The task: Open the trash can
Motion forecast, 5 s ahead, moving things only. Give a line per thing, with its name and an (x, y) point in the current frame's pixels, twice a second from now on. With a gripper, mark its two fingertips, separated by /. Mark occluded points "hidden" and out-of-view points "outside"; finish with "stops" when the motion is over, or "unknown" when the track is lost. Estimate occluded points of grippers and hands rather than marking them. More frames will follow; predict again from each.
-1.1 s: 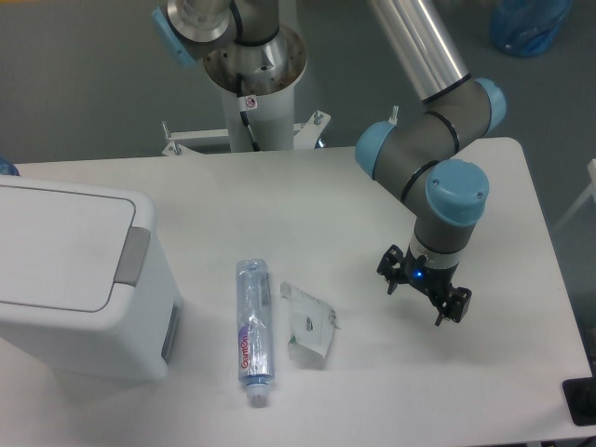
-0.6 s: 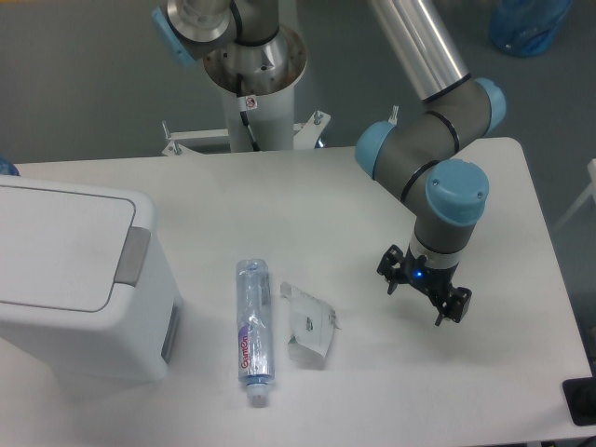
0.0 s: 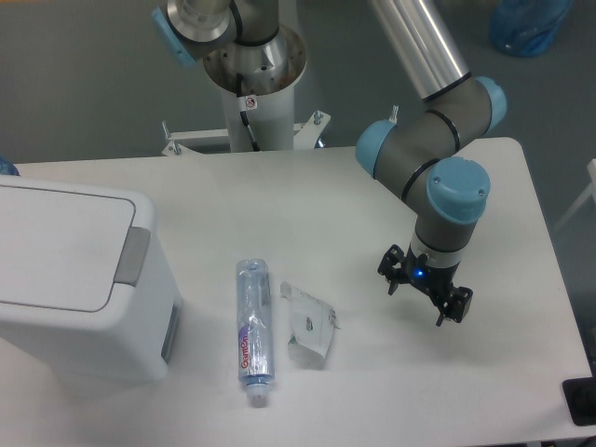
gripper: (439, 321)/(395, 292) (440, 320)/(392, 295) (444, 320)/(390, 300) (424, 321)/(361, 304) (414, 298)/(347, 280) (368, 284)/(298, 261) (297, 289)/(228, 261) (220, 284)/(156, 252) (202, 288)/(139, 255) (200, 294)/(138, 262) (200, 296)/(139, 265)

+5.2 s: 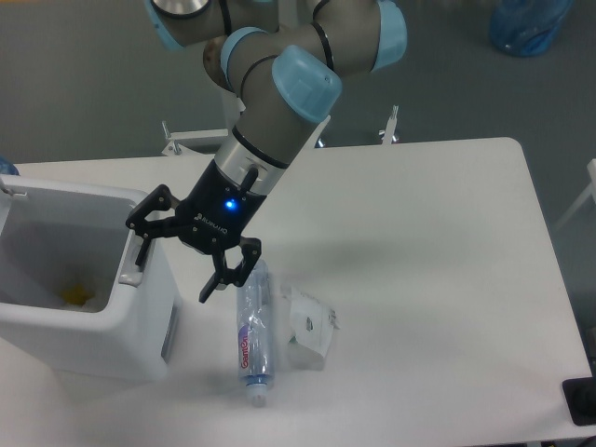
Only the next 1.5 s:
gripper: (200, 296)/(139, 265) (229, 299)/(165, 268) (346, 312)/(284, 283) (495, 346)/(429, 327)

